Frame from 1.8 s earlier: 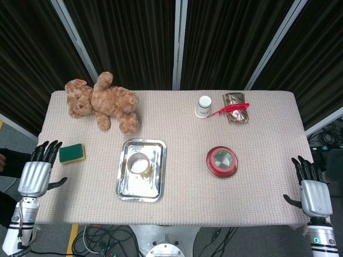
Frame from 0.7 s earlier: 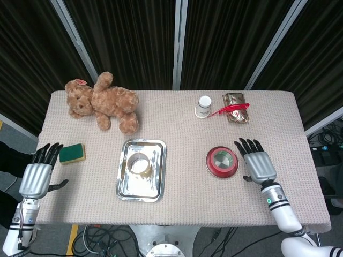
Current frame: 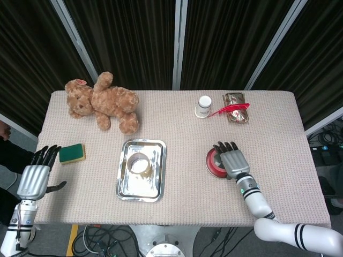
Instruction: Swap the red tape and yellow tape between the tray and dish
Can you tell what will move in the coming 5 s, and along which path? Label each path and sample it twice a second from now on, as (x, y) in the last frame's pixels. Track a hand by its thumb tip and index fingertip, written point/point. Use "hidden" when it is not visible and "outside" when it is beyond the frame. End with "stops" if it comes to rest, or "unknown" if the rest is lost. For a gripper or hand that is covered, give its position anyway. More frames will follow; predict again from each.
red tape roll: (222, 160) (221, 161) (203, 167) (187, 175) (181, 183) stops
yellow tape roll: (139, 164) (139, 164) (139, 164) (139, 164) (139, 164) (139, 164) (139, 164) (139, 164) (139, 164) (139, 164) (148, 153)
left robot hand: (66, 182)/(61, 147) (66, 183)/(61, 147) (65, 183)/(60, 147) (64, 183)/(58, 148) (62, 184)/(56, 149) (75, 180)/(73, 145) (109, 177)/(118, 143) (133, 180)/(149, 149) (134, 179)/(151, 151) (135, 177)/(151, 153) (143, 164)/(158, 143)
right robot hand: (227, 178)/(214, 146) (225, 177)/(213, 148) (209, 181)/(194, 154) (194, 187)/(177, 163) (188, 194)/(170, 171) (211, 183)/(195, 152) (252, 163)/(249, 125) (272, 157)/(275, 117) (273, 158)/(276, 119) (275, 159)/(279, 120) (280, 158)/(287, 119)

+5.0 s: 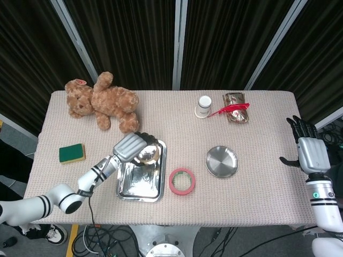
red tape roll: (182, 182) (182, 182) (182, 182) (182, 182) (182, 182) (182, 182) (182, 182) (182, 182) (181, 182) (169, 177) (149, 167)
yellow tape roll: (148, 153) (171, 145) (177, 145) (182, 146) stops
left robot hand: (143, 164)/(158, 143) (166, 156)/(182, 135) (167, 158)/(185, 134) (166, 164)/(188, 140) (160, 187)/(188, 168) (164, 189)/(193, 176) (166, 189)/(198, 178) (167, 190)/(198, 181) (168, 191)/(195, 181) (156, 187)/(182, 173) (136, 178)/(160, 160)
right robot hand: (280, 158)/(287, 119) (296, 156)/(315, 119) (299, 157)/(318, 119) (301, 157)/(319, 120) (298, 157)/(316, 120) (298, 158)/(315, 121) (299, 159)/(316, 122) (299, 159)/(316, 123) (298, 159)/(315, 123) (297, 159)/(314, 123) (294, 158)/(311, 122)

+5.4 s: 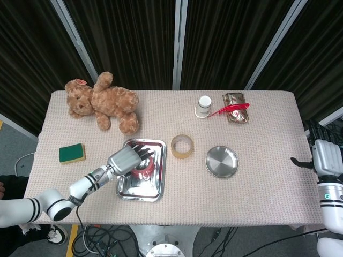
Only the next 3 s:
yellow tape roll: (182, 146) (182, 146) (182, 146) (182, 146) (185, 145) (194, 147) (221, 158)
left robot hand: (129, 175)/(153, 153) (105, 166)/(117, 134) (73, 174)/(68, 140) (66, 182)/(57, 148) (66, 185)/(56, 151) (66, 187)/(56, 153) (68, 187)/(58, 154)
right robot hand: (291, 158)/(307, 122) (259, 160)/(258, 122) (211, 159)/(198, 126) (190, 161)/(173, 131) (188, 160)/(173, 134) (198, 159)/(185, 136) (226, 171)/(214, 145)

